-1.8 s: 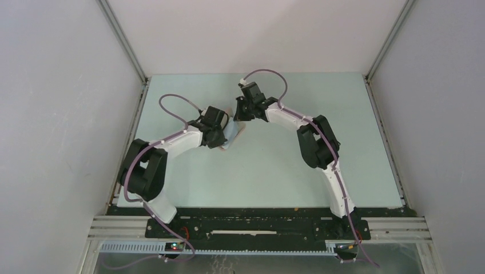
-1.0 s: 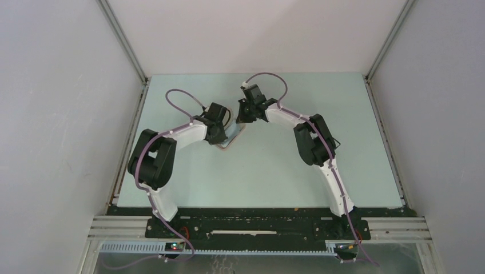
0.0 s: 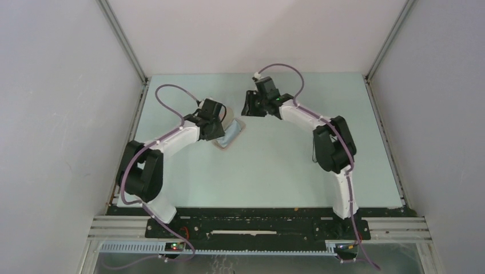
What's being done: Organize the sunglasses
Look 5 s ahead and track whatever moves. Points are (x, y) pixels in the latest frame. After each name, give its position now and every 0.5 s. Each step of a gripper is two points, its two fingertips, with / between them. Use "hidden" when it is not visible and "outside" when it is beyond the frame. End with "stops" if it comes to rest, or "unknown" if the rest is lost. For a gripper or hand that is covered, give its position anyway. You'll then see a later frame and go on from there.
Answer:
black sunglasses: (325, 145) (325, 145) (325, 145) (317, 148) (283, 162) (277, 166) stops
robot's left gripper: (216, 136)/(221, 135) (222, 143)/(229, 141) (237, 153)/(244, 152) (236, 153)/(243, 153) (218, 152)/(225, 151) (215, 152)/(222, 150) (217, 152)/(223, 151) (228, 157)/(234, 156) (247, 140)/(253, 139) (253, 153)/(259, 154) (266, 164)/(271, 164)
robot's right gripper: (244, 113)/(251, 113) (310, 108)/(321, 113) (311, 140)/(320, 143) (309, 147)/(309, 147) (274, 162)/(274, 162) (268, 151)/(273, 151) (270, 144)/(271, 144) (274, 145)/(274, 145) (302, 175)/(302, 175) (290, 174)/(291, 174) (283, 169)/(284, 169)

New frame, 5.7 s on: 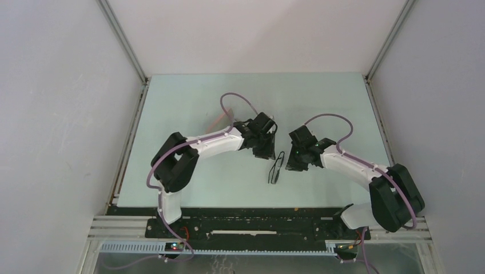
black sunglasses: (276, 167) (267, 165) (263, 164) (263, 164) (262, 164) (261, 163) (247, 147) (231, 131) (227, 131) stops
robot's left gripper: (269, 158)/(274, 158) (256, 155)/(261, 154) (247, 148)/(252, 147) (220, 139)/(226, 137) (218, 143)/(224, 142) (215, 143)/(221, 141) (202, 123)/(208, 120) (202, 120)/(207, 117) (199, 119)/(204, 115) (198, 122)/(203, 118) (198, 123)/(203, 119)
robot's right gripper: (287, 168)/(289, 169) (284, 164)/(291, 166) (269, 161)/(281, 167) (259, 161)/(271, 168) (259, 161)/(265, 165) (261, 162)/(263, 163) (250, 146)/(252, 147) (229, 128)/(231, 129) stops

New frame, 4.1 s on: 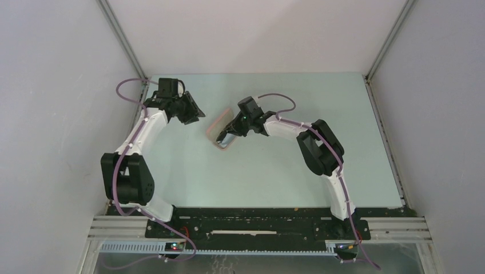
robot's left gripper: (199, 119)/(204, 115) (198, 122)/(203, 119) (198, 124)/(203, 121) (199, 126)/(204, 123) (199, 125)/(204, 122) (203, 115)/(208, 112) (212, 120)/(215, 118) (215, 122)/(218, 120) (220, 123)/(222, 121) (228, 126)/(230, 125) (229, 131)/(231, 130)
robot's right gripper: (227, 130)/(229, 131) (227, 128)/(229, 130) (226, 128)/(229, 131) (226, 129)/(231, 134) (232, 131)/(237, 136) (244, 131)/(247, 134) (241, 133)/(243, 135) (240, 134)/(242, 136) stops

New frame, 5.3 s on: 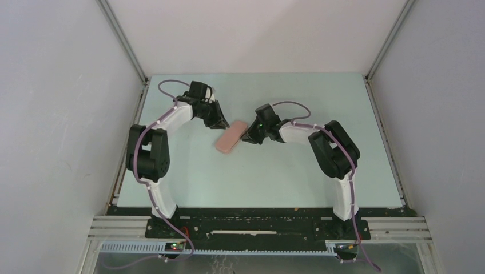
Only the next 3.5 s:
robot's left gripper: (226, 128)/(229, 126) (218, 131)/(229, 127) (223, 134)/(238, 136) (227, 133)/(241, 138) (230, 137)/(245, 143) (230, 123)/(247, 128) (200, 106)/(222, 108) (178, 134)/(201, 133)
robot's right gripper: (242, 138)/(243, 139) (249, 144)/(253, 147) (274, 144)/(279, 147) (277, 147)/(283, 150) (277, 147)/(282, 151) (277, 143)/(286, 148) (308, 119)/(319, 126) (318, 120)/(330, 127)

